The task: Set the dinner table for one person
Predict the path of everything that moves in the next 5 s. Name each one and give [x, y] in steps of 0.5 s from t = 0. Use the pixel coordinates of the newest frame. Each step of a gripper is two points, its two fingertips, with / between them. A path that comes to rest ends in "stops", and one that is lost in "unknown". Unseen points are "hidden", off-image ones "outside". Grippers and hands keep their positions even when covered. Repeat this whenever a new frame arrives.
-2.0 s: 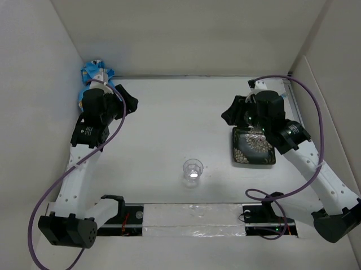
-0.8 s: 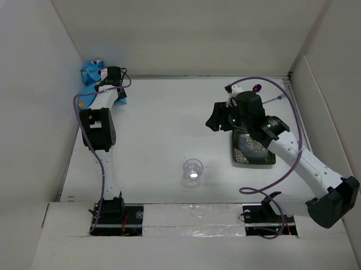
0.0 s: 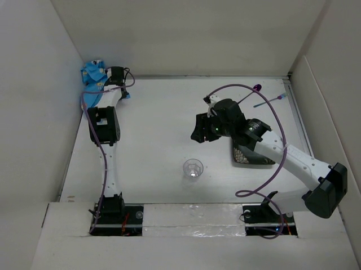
blue patterned placemat: [99, 87] [143, 113] [154, 122] [155, 122] [155, 122] [157, 125] [148, 123] [146, 128] [147, 126] [141, 120] [139, 122]
robot's left gripper: [121, 99]/[122, 98] [166, 112]/[167, 112] [166, 103]/[170, 102] [144, 120]/[153, 116] [152, 114]/[159, 109] [153, 99]/[154, 99] [120, 95]/[121, 94] [111, 118]/[113, 117] [117, 108]/[118, 108] [112, 73]/[113, 73] [116, 95]/[117, 94]
robot's right gripper: [191, 137]/[200, 134] [192, 135]/[201, 132] [210, 119]/[210, 119] [206, 127]/[206, 127] [205, 131]/[205, 131] [190, 133]/[200, 133] [173, 130]/[184, 131] [174, 120]/[178, 120] [181, 107]/[181, 107] [215, 55]/[215, 55] [186, 127]/[193, 126]

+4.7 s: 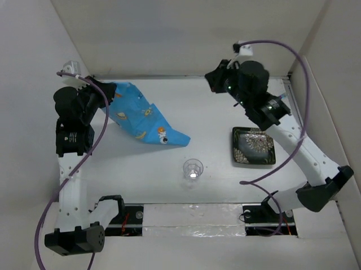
blue patterned placemat: [139, 118] [138, 125] [138, 128] [139, 129] [161, 103] [185, 87] [173, 111] [172, 123] [178, 128] [178, 121] [178, 121]
robot's left gripper: [114, 84]/[115, 83] [115, 95]/[117, 95] [116, 98]/[118, 97] [118, 98]/[119, 97] [119, 65]/[120, 64] [115, 62]/[115, 61] [115, 74]/[116, 73] [108, 89]/[109, 88] [131, 102]/[132, 101] [123, 99]/[133, 89] [150, 129]/[161, 124]
robot's right gripper: [205, 75]/[205, 75] [187, 137]/[194, 136] [187, 137]/[193, 136] [187, 134]/[187, 134] [215, 72]/[215, 72] [257, 54]/[257, 54] [246, 76]/[246, 76] [249, 75]/[249, 75] [226, 89]/[226, 89] [222, 79]/[223, 80] [214, 126]/[221, 128]

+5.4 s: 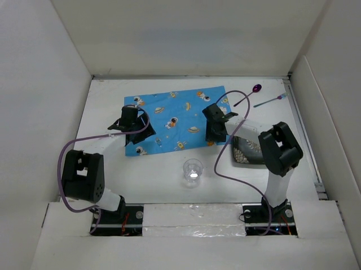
dark floral square plate: [254, 146] [254, 146] [254, 146] [254, 146] [254, 146] [253, 145] [261, 137] [266, 125] [216, 121] [182, 117] [179, 121]
robot's left gripper: [144, 138]/[155, 133] [142, 137]/[152, 132] [140, 135]/[151, 130] [157, 127]/[158, 127] [160, 125]/[163, 124] [160, 126]/[164, 125] [160, 126]/[163, 125] [160, 123]/[163, 122] [156, 104]/[162, 102] [151, 106]/[158, 104] [150, 111]/[157, 109]
robot's right gripper: [211, 140]/[218, 141] [212, 146]/[212, 146] [214, 137]/[226, 139] [264, 141]/[268, 151] [258, 158]/[261, 172] [256, 155]/[256, 165] [267, 155]/[267, 156] [283, 130]/[283, 130] [229, 103]/[229, 103] [198, 114]/[198, 114] [190, 117]/[190, 118]

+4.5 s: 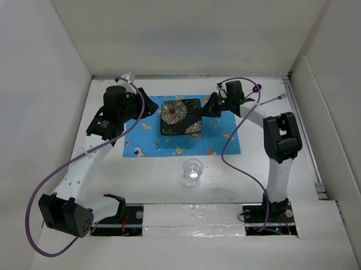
dark floral square plate: [181, 117] [179, 121] [176, 125] stops
clear drinking glass: [193, 170] [193, 170] [193, 170] [193, 170] [193, 170] [192, 157] [201, 126] [220, 100] [223, 96] stops
robot's left gripper: [151, 107]/[158, 105] [150, 111]/[156, 109] [149, 114]/[156, 113] [152, 114]/[154, 114] [142, 107]/[151, 106] [142, 108]/[151, 108] [144, 108]/[153, 108] stops
robot's right gripper: [197, 114]/[197, 114] [189, 118]/[190, 118] [191, 123]/[192, 124] [199, 118]/[201, 119] [195, 152]/[203, 150] [198, 160]/[198, 160] [219, 98]/[219, 98] [231, 97]/[231, 97] [232, 96]/[232, 96] [235, 88]/[239, 90] [251, 88]/[253, 89]

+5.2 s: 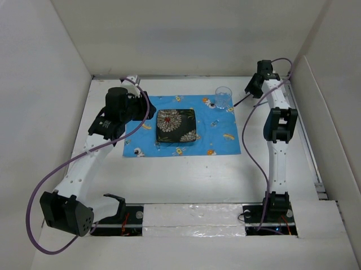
purple spoon: [249, 94] [249, 94] [249, 94] [256, 82] [222, 111] [210, 124] [207, 128] stops
iridescent blue fork: [271, 100] [271, 100] [271, 100] [271, 100] [271, 100] [271, 100] [271, 100] [271, 100] [271, 100] [271, 101] [258, 88]
robot's left gripper: [147, 108]/[155, 108] [149, 110]/[157, 110] [149, 110]/[157, 110] [153, 109]/[160, 109] [153, 109]/[161, 108] [153, 116]/[160, 115] [150, 122]/[158, 121] [154, 121]/[155, 121] [151, 118]/[156, 118] [150, 112]/[155, 112] [150, 113]/[155, 112]
robot's right gripper: [248, 93]/[254, 96] [246, 96]/[251, 98] [247, 99]/[247, 99] [257, 83]/[257, 83] [223, 111]/[223, 111] [210, 127]/[210, 127] [205, 128]/[212, 129] [258, 96]/[258, 96] [269, 94]/[275, 99] [271, 102]/[271, 102] [270, 95]/[270, 95]

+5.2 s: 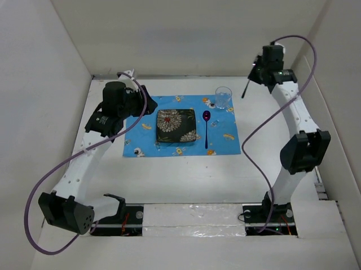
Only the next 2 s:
iridescent blue fork: [250, 79] [158, 115] [143, 129] stops
robot's left gripper: [148, 104]/[156, 104] [142, 93]/[152, 90] [135, 113]/[146, 109] [133, 116]/[144, 111] [126, 112]/[142, 106]
robot's right gripper: [250, 76]/[250, 76] [159, 112]/[159, 112] [143, 127]/[143, 127] [144, 129]/[145, 129] [134, 120]/[145, 122]

